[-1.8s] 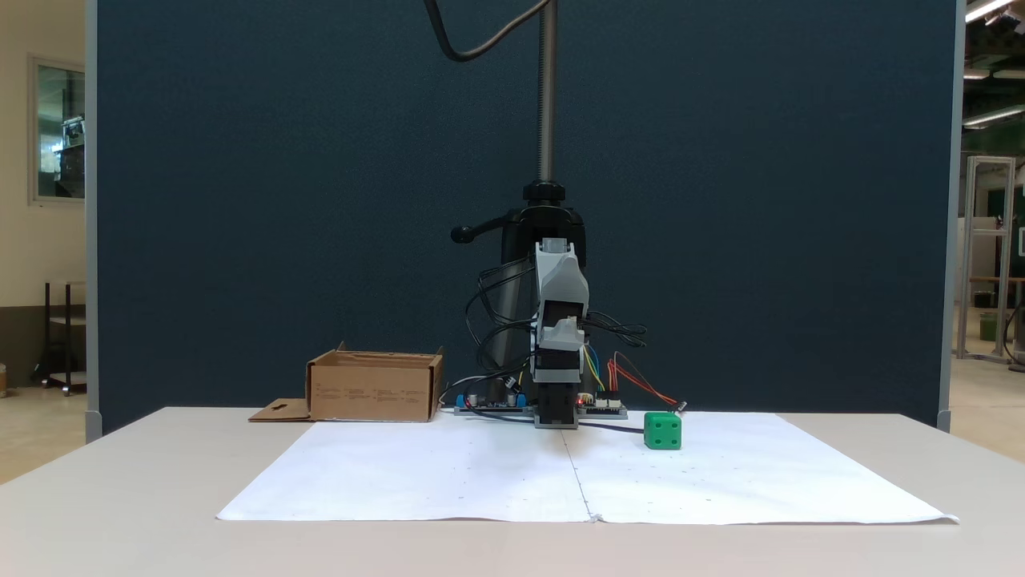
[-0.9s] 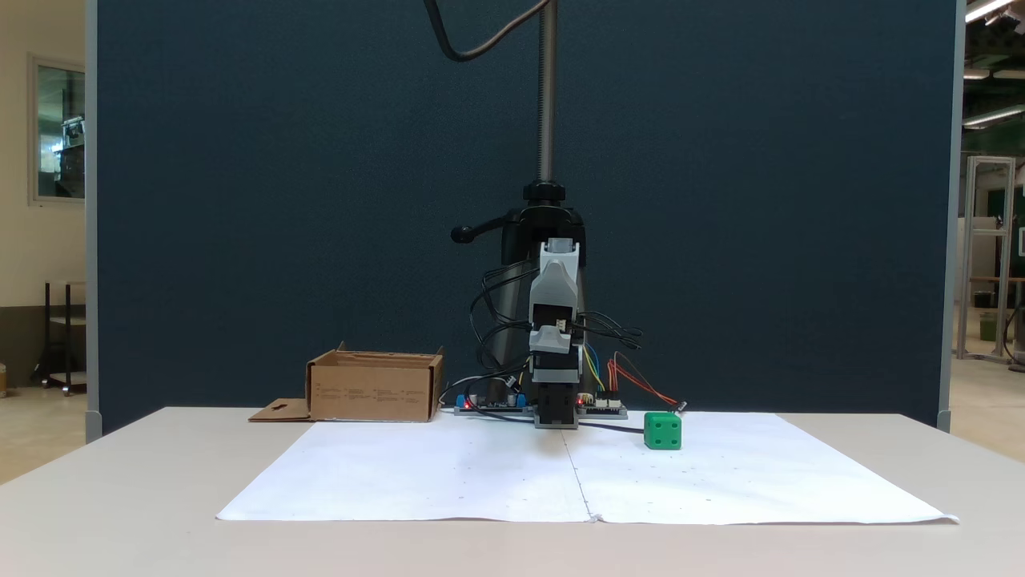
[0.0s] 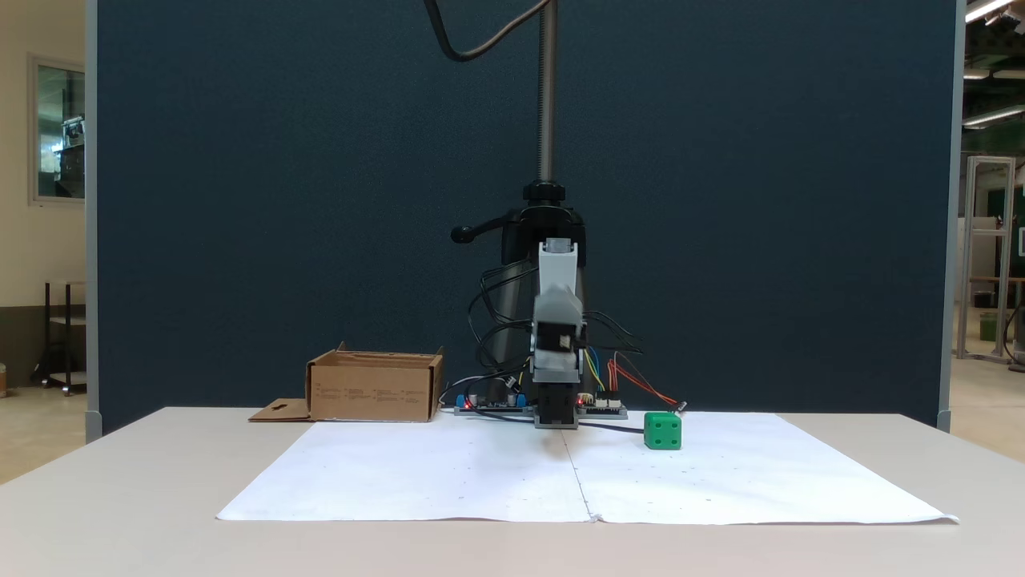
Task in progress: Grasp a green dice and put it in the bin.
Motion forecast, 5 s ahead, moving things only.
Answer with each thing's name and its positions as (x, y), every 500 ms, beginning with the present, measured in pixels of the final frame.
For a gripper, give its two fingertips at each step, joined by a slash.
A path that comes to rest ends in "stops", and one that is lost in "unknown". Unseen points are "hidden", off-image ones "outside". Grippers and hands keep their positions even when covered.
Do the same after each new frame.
robot gripper: (559, 303)/(554, 369) (573, 313)/(570, 369) (580, 326)/(578, 366) (583, 340)/(581, 356) (620, 335)/(611, 345) (633, 341)/(628, 348) (646, 367)/(639, 370) (656, 384)/(644, 387) (656, 394)/(647, 395) (654, 405)/(650, 403) (652, 415)/(652, 410)

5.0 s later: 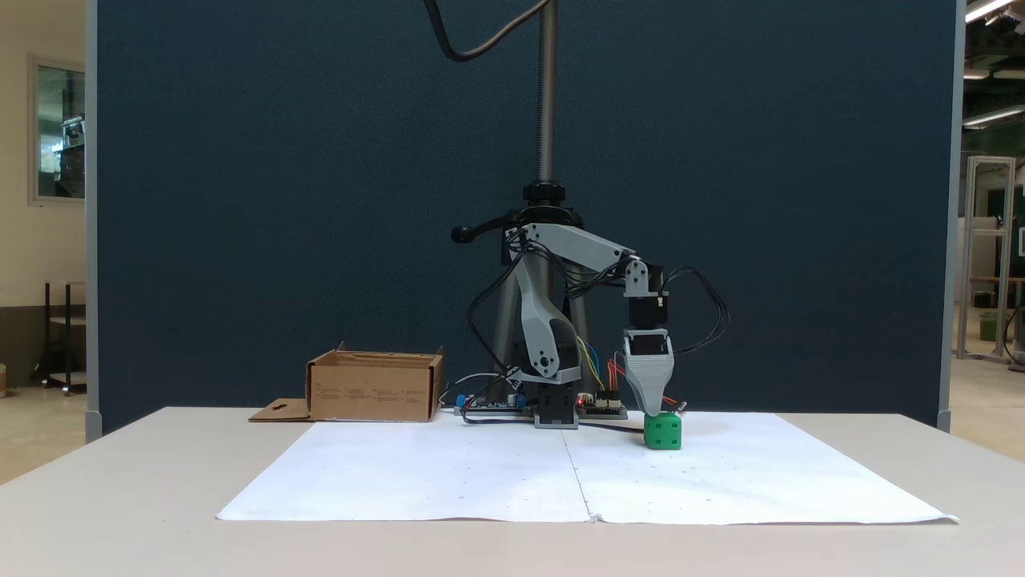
green dice: (663, 430) (663, 430) (663, 430) (663, 430) (663, 430) (660, 429) (657, 428) (654, 427) (616, 385) (513, 341) (373, 303)
robot gripper: (652, 415)/(652, 410) (655, 427)/(655, 421) (659, 438)/(658, 431) (662, 443)/(660, 435) (663, 448)/(660, 437) (659, 448)/(657, 438) (654, 448)/(654, 438) (650, 447)/(651, 438) (603, 400)/(620, 396) (493, 350)/(522, 356) (348, 305)/(383, 324)

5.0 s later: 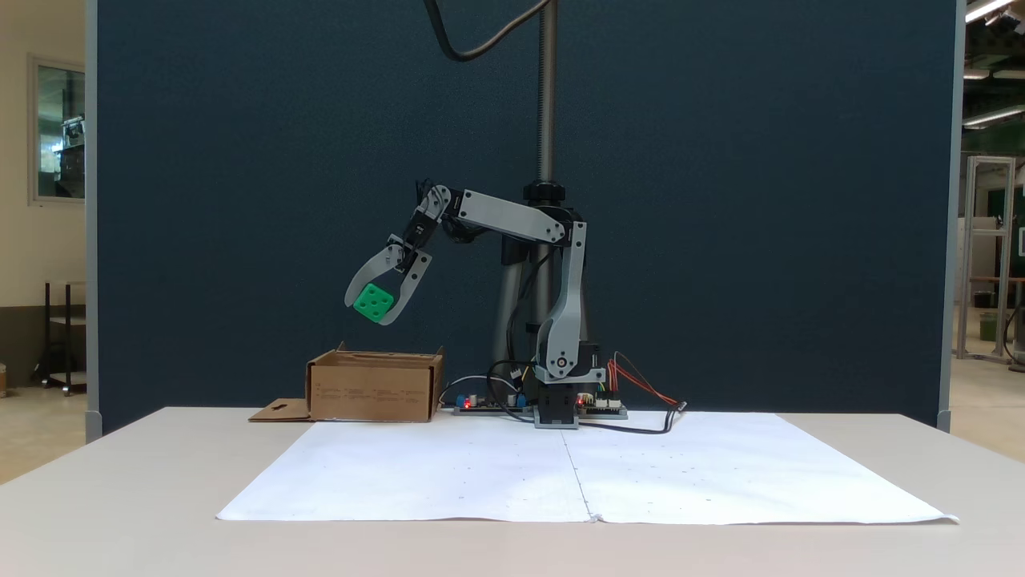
green dice: (373, 303) (392, 324) hidden hidden hidden hidden hidden hidden hidden hidden hidden
robot gripper: (348, 305)/(383, 324) (370, 330)/(405, 340) (349, 319)/(392, 339) (348, 296)/(394, 331) (430, 229)/(459, 295) (528, 210)/(539, 291) (569, 264)/(571, 338) (562, 299)/(563, 368) (557, 295)/(558, 365) (557, 271)/(560, 343) (556, 244)/(562, 317)

